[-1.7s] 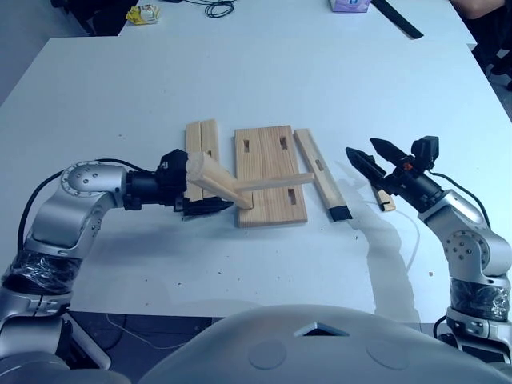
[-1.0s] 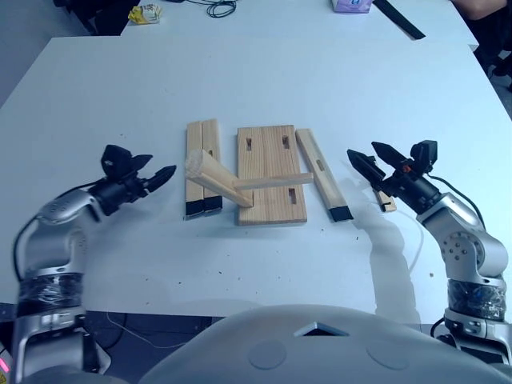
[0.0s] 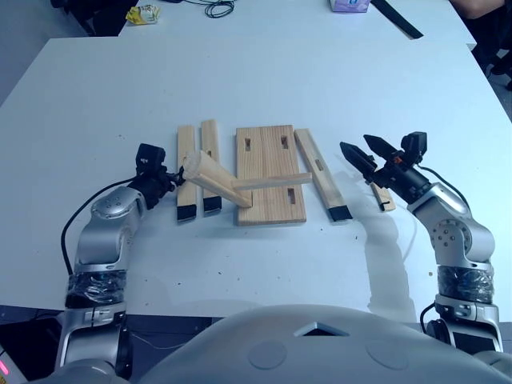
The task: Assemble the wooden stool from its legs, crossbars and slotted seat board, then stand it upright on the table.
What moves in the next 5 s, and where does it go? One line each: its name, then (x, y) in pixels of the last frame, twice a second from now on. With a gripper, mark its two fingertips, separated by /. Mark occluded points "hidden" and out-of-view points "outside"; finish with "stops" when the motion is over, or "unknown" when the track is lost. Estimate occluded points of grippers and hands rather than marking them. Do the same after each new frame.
wooden leg with black tip: (186, 172) (182, 175) (177, 178) (170, 177) (162, 176) (110, 52) (167, 53) (217, 56) (236, 62) (253, 68) (258, 66)
left gripper: (197, 173)/(176, 175) (192, 169)/(171, 172) (188, 165)/(167, 168) (181, 175)/(160, 178) (174, 189)/(153, 190) (128, 67)/(108, 77) (180, 68)/(161, 63) (224, 72)/(207, 54) (237, 90)/(221, 67) (248, 106)/(233, 79) (250, 106)/(235, 78)
right gripper: (340, 142)/(363, 135) (340, 145)/(364, 138) (341, 147)/(365, 141) (341, 146)/(365, 141) (341, 144)/(365, 139) (357, 103)/(383, 102) (297, 64)/(313, 51) (249, 33)/(255, 11) (248, 32)/(249, 12) (248, 32)/(245, 14) (253, 35)/(252, 19)

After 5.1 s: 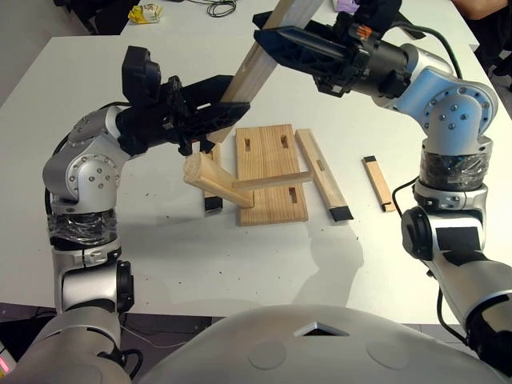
wooden stool leg: (219, 183) (221, 182) (218, 182) (220, 182) (220, 181) (212, 180) (211, 179) (214, 180) (209, 188) (212, 187) (210, 182)
wooden leg with black tip: (258, 65) (268, 62) (324, 62) (336, 110) (343, 150) (329, 157) (329, 162) (329, 163) (323, 171) stops
left gripper: (250, 105)/(235, 77) (252, 106)/(242, 77) (132, 19)/(94, 0) (116, 64)/(92, 64) (106, 98)/(91, 114) (114, 92)/(100, 107) (119, 86)/(103, 100) (110, 93)/(94, 107) (110, 96)/(93, 110) (114, 98)/(98, 112) (166, 58)/(137, 59)
right gripper: (254, 34)/(253, 18) (268, 30)/(270, 14) (303, 68)/(309, 48) (317, 121)/(318, 99) (325, 164)/(323, 141) (311, 170)/(310, 146) (309, 175)/(310, 150) (311, 180)/(311, 154) (305, 187)/(303, 162) stops

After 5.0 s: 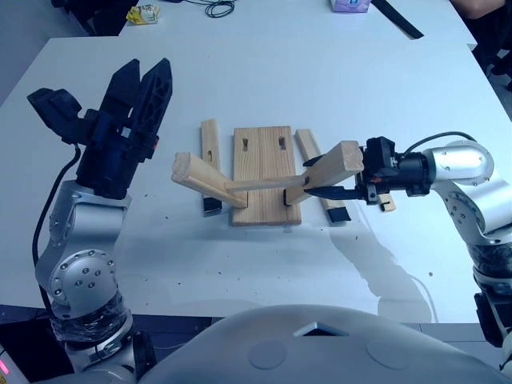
slotted wooden seat board: (265, 175) (263, 173) (261, 172) (262, 169) (262, 165) (260, 158) (260, 154) (261, 150) (260, 149) stops
wooden stool leg: (210, 182) (209, 180) (207, 180) (209, 173) (210, 169) (202, 151) (200, 145) (199, 139) (198, 139) stops
wooden crossbar: (266, 183) (262, 179) (261, 178) (262, 173) (262, 168) (253, 158) (252, 152) (250, 145) (249, 145) stops
wooden leg with black tip: (322, 174) (314, 167) (313, 162) (314, 159) (312, 154) (301, 151) (297, 145) (293, 138) (292, 137) (290, 136) (287, 135)
left gripper: (166, 58)/(137, 59) (195, 46)/(163, 47) (197, 38)/(164, 43) (192, 26)/(159, 33) (192, 26)/(158, 33) (172, 0)/(120, 0) (210, 57)/(182, 61) (249, 114)/(244, 122) (241, 110)/(236, 117) (248, 121)/(242, 127) (251, 123)/(244, 128)
right gripper: (303, 190)/(302, 165) (296, 186)/(294, 160) (294, 181)/(293, 156) (295, 177)/(294, 152) (294, 171)/(293, 147) (281, 166)/(285, 143) (278, 160)/(281, 137) (274, 154)/(278, 130) (274, 153)/(277, 130) (272, 151)/(276, 128) (270, 150)/(273, 128)

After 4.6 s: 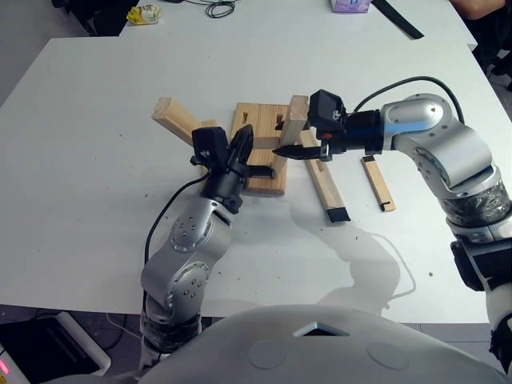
wooden stool leg: (196, 137) (195, 137) (193, 136) (192, 136) (198, 135) (205, 135) (211, 134) stops
wooden crossbar: (247, 143) (245, 143) (243, 143) (241, 142) (246, 142) (252, 142) stops
wooden leg with black tip: (290, 135) (287, 134) (284, 134) (281, 133) (288, 133) (295, 133) (302, 134) stops
left gripper: (250, 125)/(244, 130) (251, 122)/(244, 127) (251, 119)/(244, 125) (252, 117)/(244, 122) outside outside outside (97, 62)/(82, 76) (161, 0)/(144, 8) (158, 0)/(141, 6) outside
right gripper: (272, 150)/(275, 128) (269, 150)/(272, 128) (267, 150)/(269, 127) (264, 150)/(266, 127) (271, 150)/(273, 127) (278, 150)/(280, 127) (285, 150)/(287, 127) (314, 153)/(321, 122) (294, 43)/(318, 15) (274, 22)/(290, 3) outside

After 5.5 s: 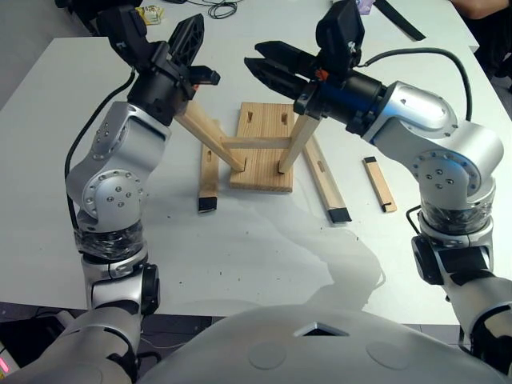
slotted wooden seat board: (263, 146) (262, 146) (262, 146) (279, 164) (284, 170) (284, 174) (277, 176) (270, 177) (264, 170) (263, 165) (263, 165)
wooden stool leg: (210, 137) (210, 137) (210, 137) (216, 142) (218, 136) (215, 133) (206, 133) (198, 133) (200, 112) (204, 97) (204, 96)
wooden crossbar: (257, 142) (258, 142) (258, 142) (262, 162) (252, 161) (242, 160) (232, 162) (221, 163) (213, 142) (211, 127) (211, 126)
wooden leg with black tip: (303, 132) (304, 130) (304, 130) (306, 166) (288, 177) (272, 185) (259, 186) (245, 187) (216, 168) (200, 153) (198, 152)
wooden leg with black tip: (209, 165) (209, 165) (209, 165) (209, 165) (209, 165) (208, 165) (206, 165) (203, 165) (197, 164) stops
wooden leg with black tip: (322, 174) (322, 174) (322, 174) (323, 177) (329, 181) (333, 183) stops
left gripper: (201, 14)/(184, 22) outside (162, 114)/(152, 121) (203, 126)/(194, 131) (202, 133)/(193, 138) (205, 147)/(197, 150) (216, 170)/(208, 169) (228, 192)/(220, 188) (233, 176)/(224, 171) (212, 132)/(201, 130) (188, 45)/(168, 45)
right gripper: (244, 59)/(254, 46) outside (304, 113)/(312, 94) (291, 175)/(292, 160) (308, 151)/(313, 139) (318, 138)/(324, 128) (317, 142)/(322, 132) (316, 146)/(319, 136) (316, 156)/(320, 146) (320, 147)/(326, 138) (331, 136)/(339, 128)

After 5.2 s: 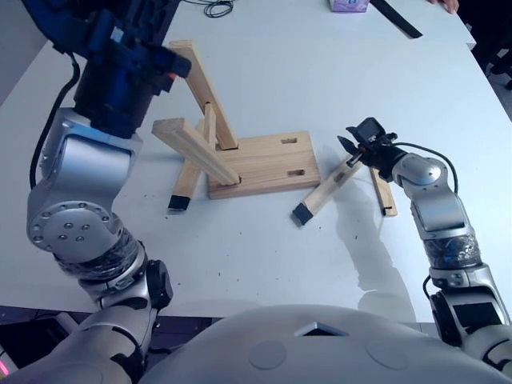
wooden stool leg: (204, 96) (204, 96) (204, 96) (202, 95) (203, 95) (215, 90) (243, 79) (263, 83) stops
wooden crossbar: (210, 126) (210, 126) (210, 126) (207, 127) (209, 127) (212, 120) (218, 107) (228, 104) stops
wooden leg with black tip: (198, 153) (198, 153) (198, 154) (194, 155) (195, 155) (193, 143) (186, 117) (188, 107) stops
left gripper: (182, 0)/(156, 0) (208, 0)/(180, 0) (218, 48)/(197, 52) (86, 4)/(70, 12) (182, 132)/(169, 132) (237, 199)/(227, 196) (231, 179)/(223, 177) (222, 174)/(213, 172) (212, 159)/(202, 157) (193, 145)/(183, 143) (224, 174)/(214, 171)
right gripper: (337, 135)/(346, 128) (338, 129)/(346, 121) (337, 130)/(346, 122) (334, 137)/(342, 130) (317, 124)/(324, 116) (305, 127)/(311, 118) (300, 152)/(304, 141) (294, 168)/(298, 158) (296, 164)/(302, 154) (300, 161)/(306, 152) (296, 168)/(300, 158)

